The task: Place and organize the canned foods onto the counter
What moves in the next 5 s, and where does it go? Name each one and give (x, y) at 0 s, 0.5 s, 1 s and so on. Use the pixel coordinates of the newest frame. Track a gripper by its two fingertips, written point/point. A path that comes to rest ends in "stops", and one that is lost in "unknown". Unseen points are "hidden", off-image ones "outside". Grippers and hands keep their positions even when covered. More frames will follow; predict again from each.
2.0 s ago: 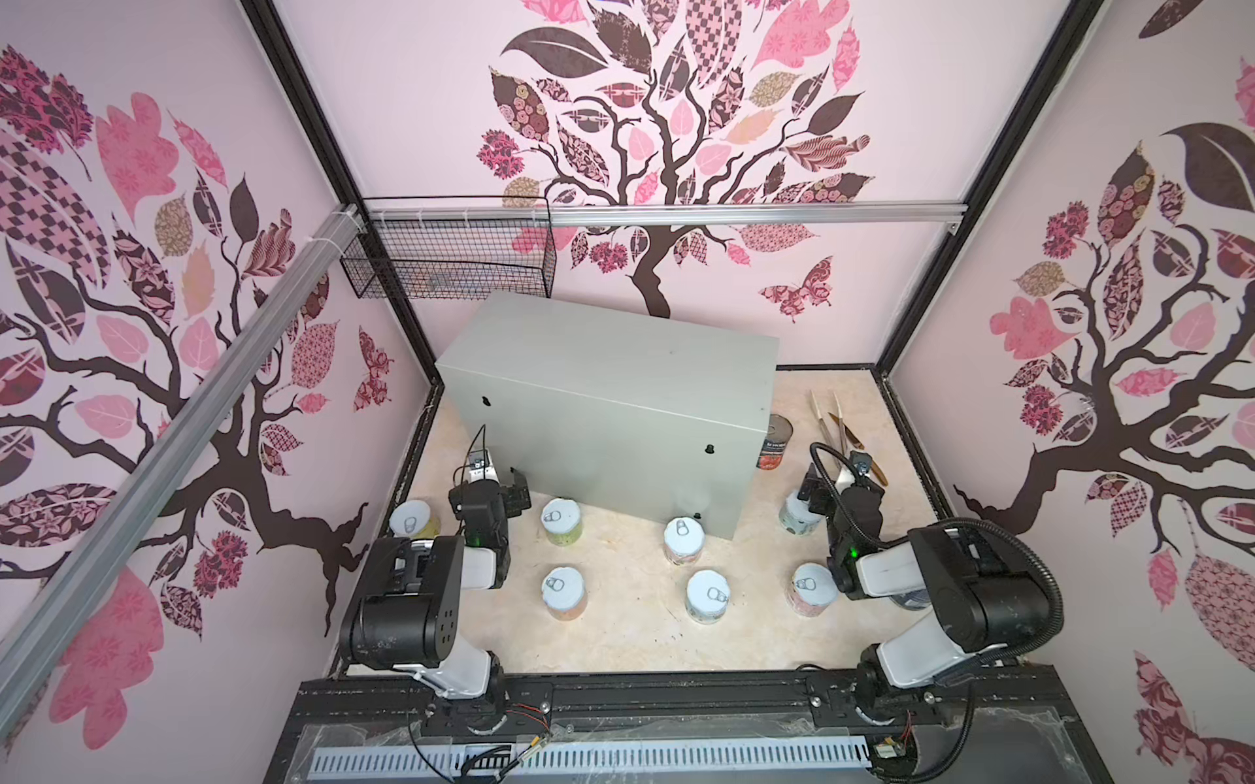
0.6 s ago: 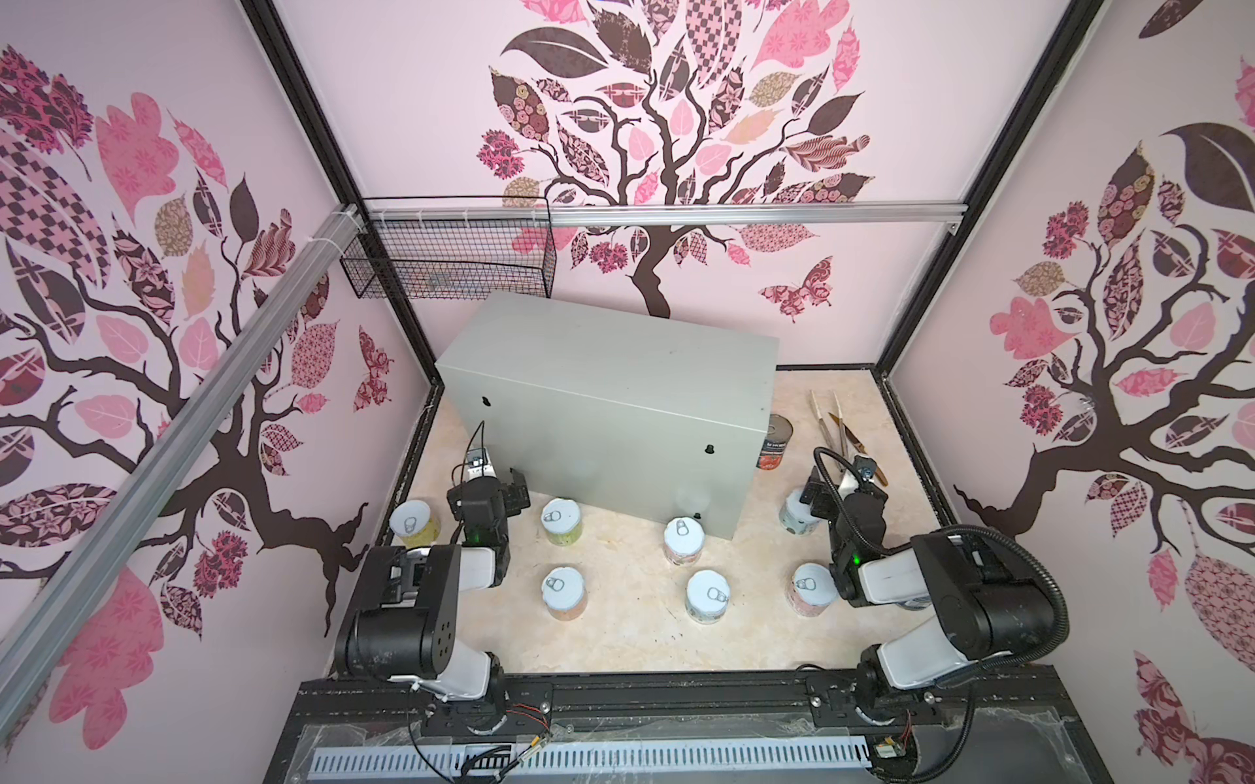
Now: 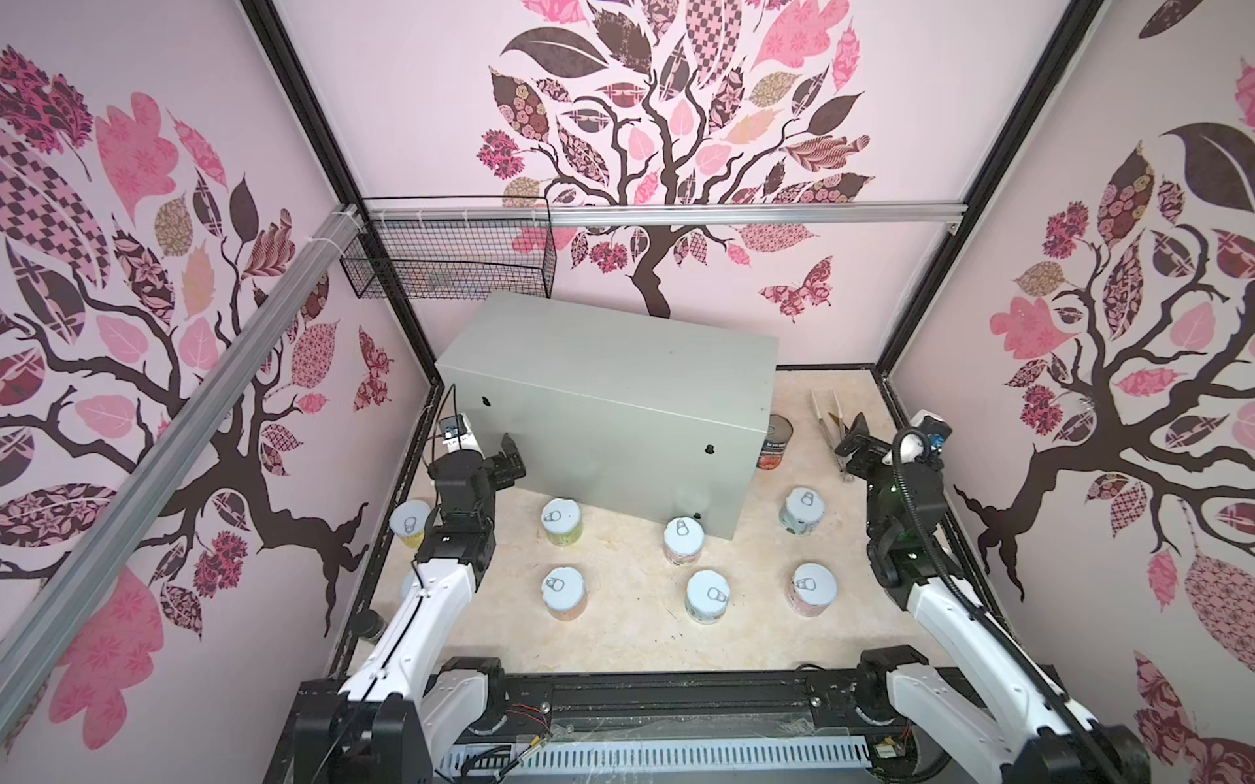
orange-label can: (565, 592) (565, 592) (565, 592) (565, 592) (565, 592) hidden (565, 591) (565, 589) (566, 586) (567, 581) (566, 556)
robot's left gripper: (457, 449)/(508, 435) (470, 446)/(528, 438) (487, 518)/(541, 508) (527, 537)/(582, 536) (523, 559)/(575, 552) (542, 577)/(593, 577) (542, 579)/(593, 574) (540, 585)/(589, 577) (549, 584)/(586, 579) (553, 584)/(591, 584) (557, 553)/(598, 557)
robot's right gripper: (858, 415)/(912, 437) (849, 420)/(898, 436) (814, 469)/(860, 473) (808, 476)/(852, 479) (791, 483)/(836, 480) (787, 483)/(832, 480) stops

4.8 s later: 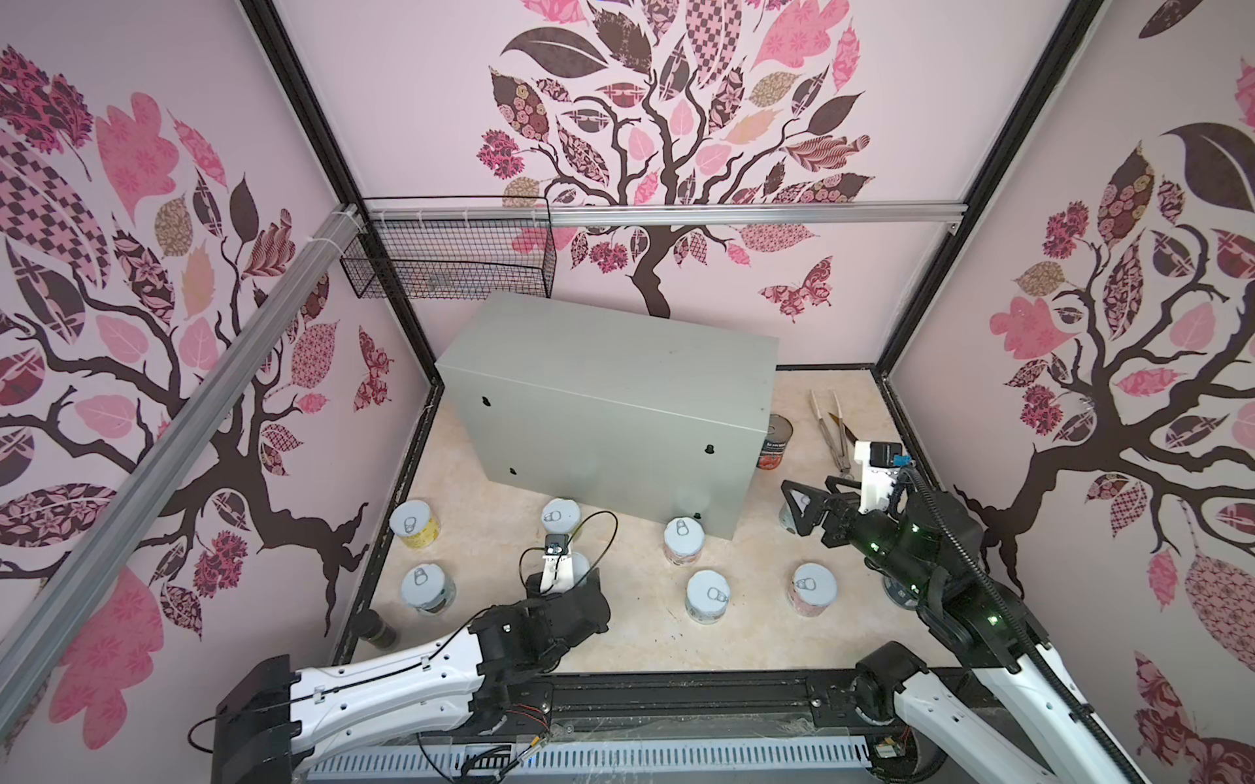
orange-label can: (569, 578) (561, 523) (548, 429) (543, 347) hidden hidden hidden hidden hidden (529, 298) (529, 298)
robot's left gripper: (558, 572)/(596, 573) (550, 513)/(594, 520) (526, 427)/(577, 433) (529, 344)/(576, 346) (510, 287)/(555, 285) (510, 294)/(550, 291) (504, 293)/(543, 290) (500, 293)/(551, 290) (479, 266)/(539, 261) (523, 336)/(586, 340) (536, 424)/(595, 432)
robot's right gripper: (782, 484)/(825, 480) (783, 489)/(827, 484) (778, 486)/(823, 481) (772, 488)/(815, 484) (764, 495)/(804, 489) (760, 505)/(801, 500) (756, 503)/(797, 499) (757, 502)/(798, 498) (767, 503)/(809, 498) (761, 528)/(801, 522) (715, 592)/(758, 573)

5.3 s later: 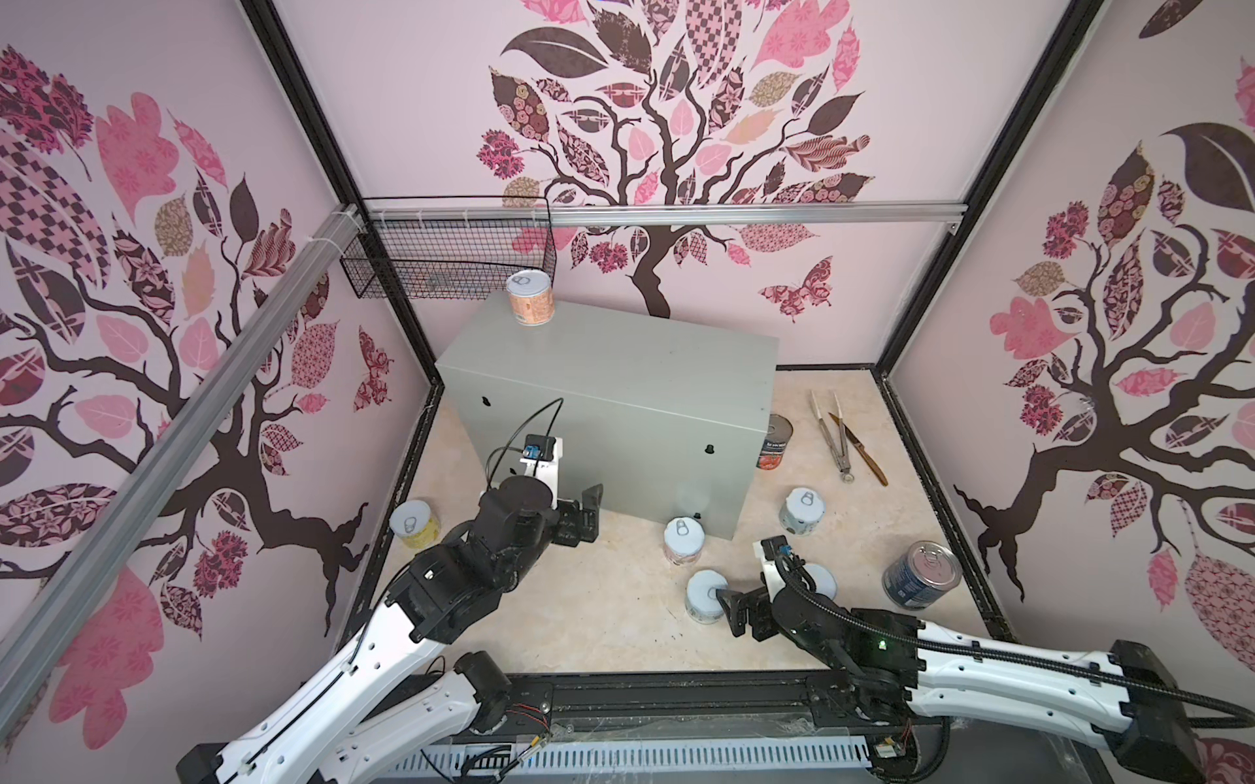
light teal-label can: (706, 596) (706, 596) (706, 596) (705, 596) (705, 598) (706, 595) (706, 577) (698, 511) (688, 441) (665, 374) (641, 353)
robot's left gripper: (547, 478)/(601, 488) (552, 530)/(605, 539) (547, 535)/(600, 544) (546, 538)/(598, 549) (550, 539)/(601, 552) (542, 536)/(594, 547) (519, 527)/(574, 537) (516, 536)/(572, 548) (523, 534)/(578, 549) stops
robot's right gripper: (717, 594)/(761, 577) (701, 606)/(743, 586) (681, 612)/(721, 588) (669, 614)/(709, 589) (667, 610)/(704, 586) (683, 617)/(711, 593) (672, 590)/(703, 564) (676, 551)/(709, 515) (655, 461)/(692, 428) (629, 380)/(668, 355) (614, 360)/(651, 340)

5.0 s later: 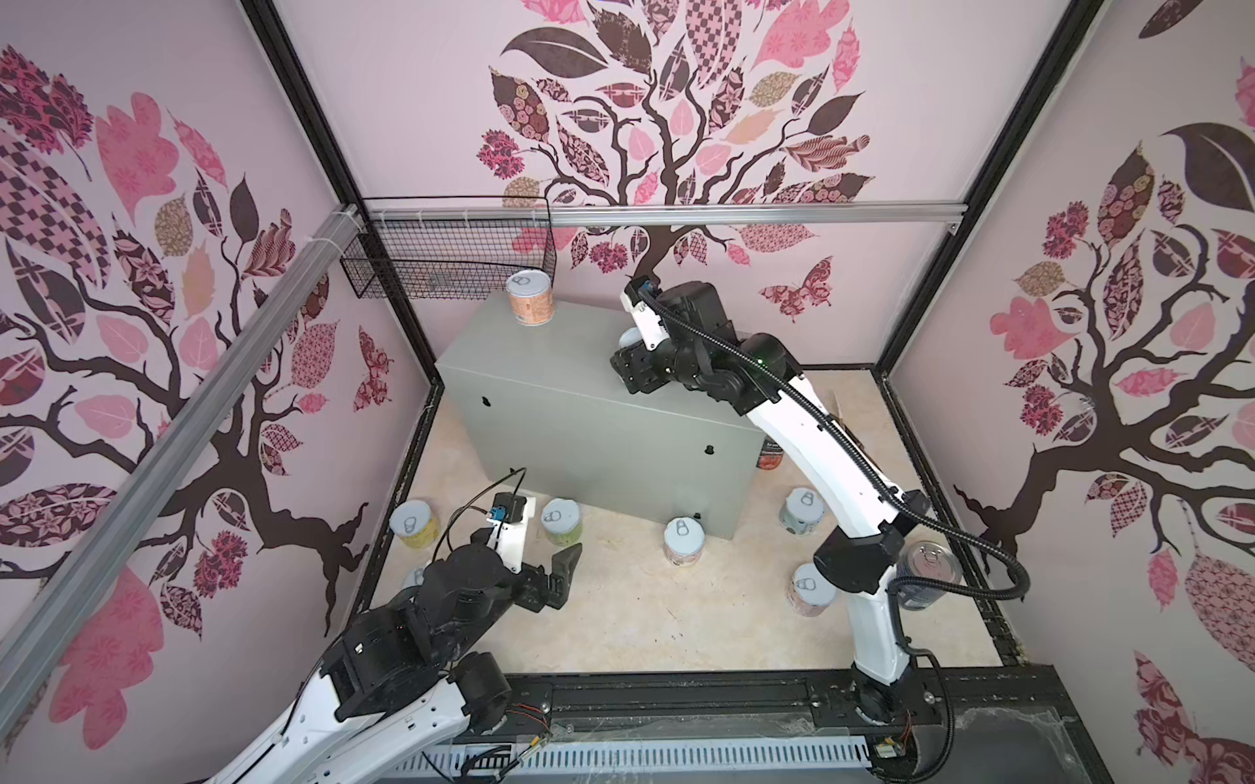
light teal-label can: (641, 353) (625, 337) (622, 341) (622, 341) (622, 341) (622, 341) (619, 340) (608, 335) (594, 322) (586, 311) (582, 306)
robot's left gripper: (528, 528)/(582, 548) (527, 527)/(581, 548) (527, 528)/(581, 548) (520, 524)/(576, 542) (522, 512)/(579, 529) (507, 500)/(565, 509) (516, 504)/(572, 515) stops
robot's right gripper: (614, 360)/(651, 340) (597, 340)/(633, 322) (583, 348)/(628, 324) (592, 348)/(638, 322) (633, 362)/(681, 330) (640, 394)/(676, 370) (625, 377)/(658, 357) (603, 356)/(633, 340) (592, 344)/(622, 330) (583, 330)/(612, 317) (580, 323)/(609, 309)

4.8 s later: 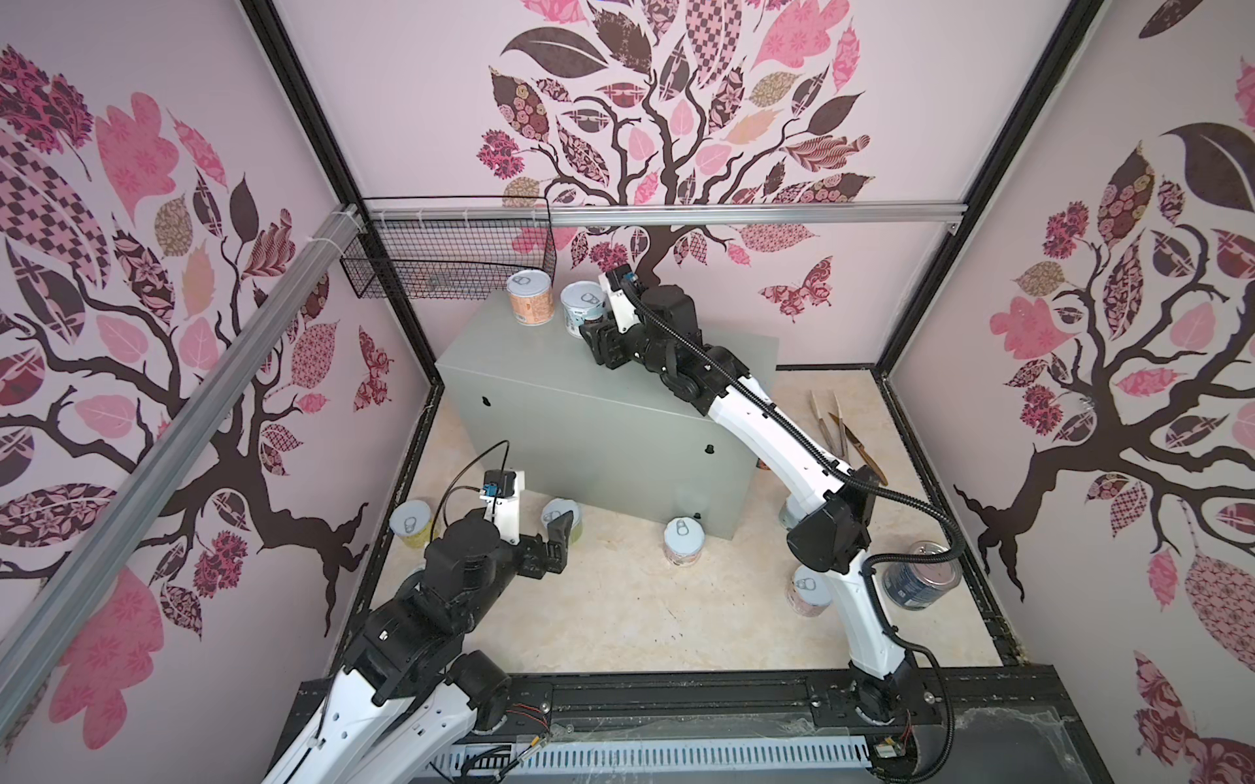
robot's left gripper: (518, 504)/(573, 515) (518, 505)/(574, 516) (520, 505)/(575, 516) (521, 505)/(576, 516) (519, 503)/(575, 512) (519, 508)/(574, 507) (538, 520)/(589, 514) stops
robot's right gripper: (582, 327)/(610, 314) (578, 318)/(605, 305) (574, 315)/(600, 302) (576, 325)/(612, 306) (625, 332)/(669, 310) (736, 397)/(786, 380) (799, 470)/(849, 470) (790, 510)/(839, 519) (793, 511)/(832, 531) (774, 513)/(809, 530) (770, 511)/(803, 527)

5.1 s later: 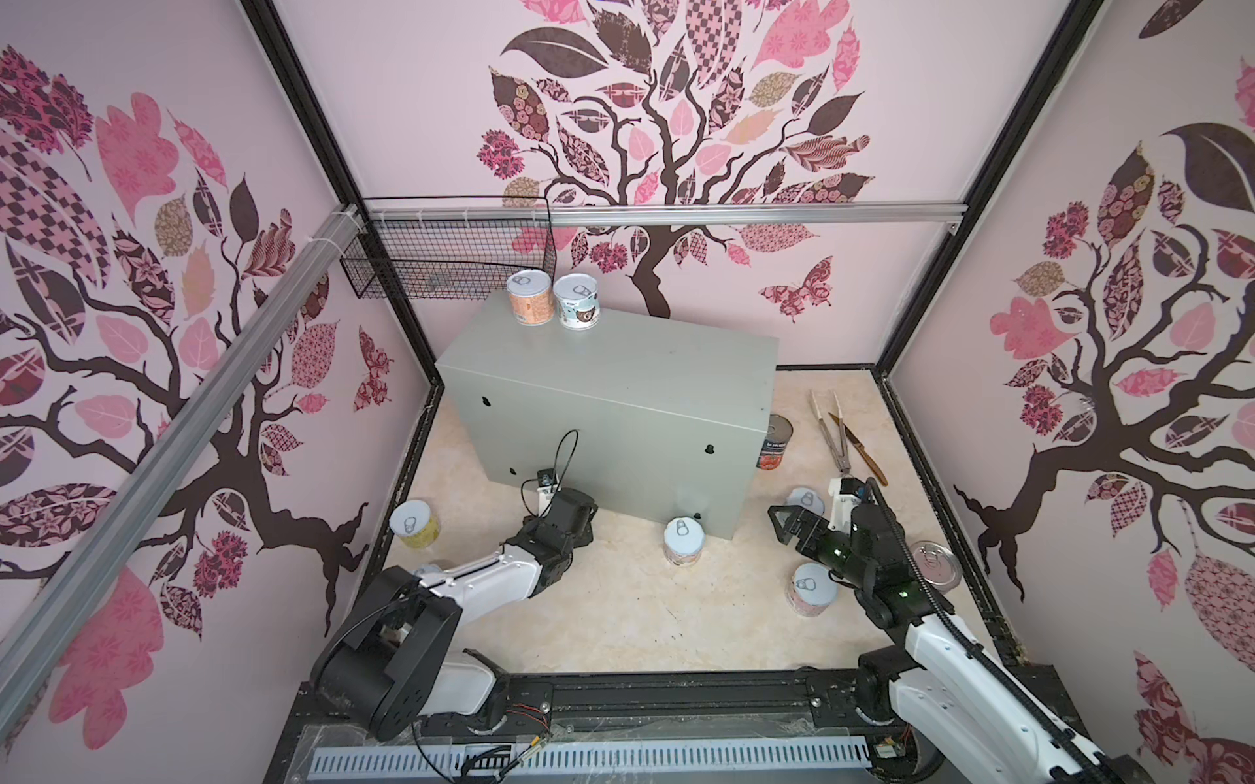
green-label can: hidden hidden hidden (525, 470) (528, 421) (522, 369) hidden hidden hidden hidden hidden
robot's left gripper: (544, 519)/(579, 512) (535, 511)/(573, 504) (511, 496)/(553, 490) (500, 457)/(548, 459) (493, 420)/(543, 424) (496, 366)/(544, 367) (481, 325)/(528, 322) stops
robot's right gripper: (770, 510)/(802, 525) (774, 501)/(802, 516) (783, 487)/(810, 501) (782, 479)/(810, 492) (778, 475)/(807, 487) (771, 486)/(800, 498) (764, 488)/(792, 499) stops

